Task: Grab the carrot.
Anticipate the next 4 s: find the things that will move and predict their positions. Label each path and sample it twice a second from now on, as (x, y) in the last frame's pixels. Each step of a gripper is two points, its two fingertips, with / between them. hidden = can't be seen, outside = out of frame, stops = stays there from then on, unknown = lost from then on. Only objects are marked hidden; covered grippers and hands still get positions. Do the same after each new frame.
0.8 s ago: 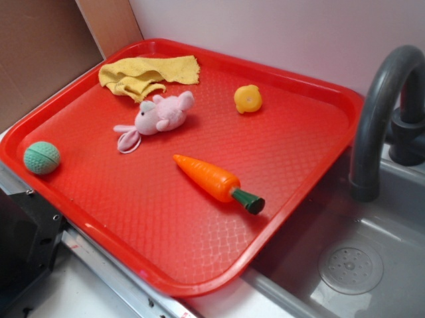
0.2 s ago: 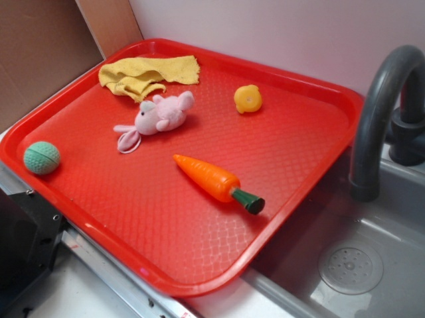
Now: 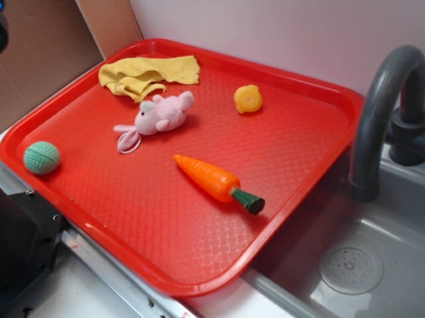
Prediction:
orange toy carrot with green stem: (218, 183) (218, 183) (218, 183) (218, 183) (218, 183) (221, 182) (225, 180) (154, 92) (111, 38)
black robot gripper: outside outside (125, 122)/(174, 72) (164, 170)/(213, 126) (180, 200)/(225, 163) (190, 202)/(227, 171) (201, 197)/(228, 170) (135, 117)/(156, 85) (95, 70)/(112, 34)

